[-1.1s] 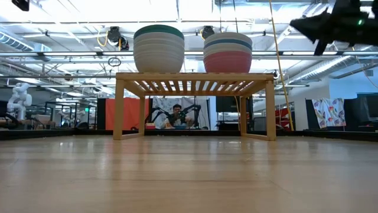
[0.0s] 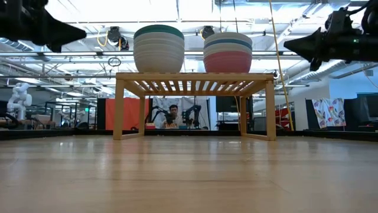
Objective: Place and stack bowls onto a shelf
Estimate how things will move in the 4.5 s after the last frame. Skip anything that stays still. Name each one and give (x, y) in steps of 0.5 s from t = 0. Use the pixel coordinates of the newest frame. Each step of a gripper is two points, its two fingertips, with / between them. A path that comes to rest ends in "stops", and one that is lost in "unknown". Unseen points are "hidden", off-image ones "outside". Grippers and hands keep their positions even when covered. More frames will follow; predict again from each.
robot's left gripper: (87, 34)/(86, 32) (92, 53)/(91, 52) (93, 55)/(91, 55) stops
robot's right gripper: (286, 52)/(286, 52) (285, 68)/(285, 68) (285, 78)/(285, 78) stops

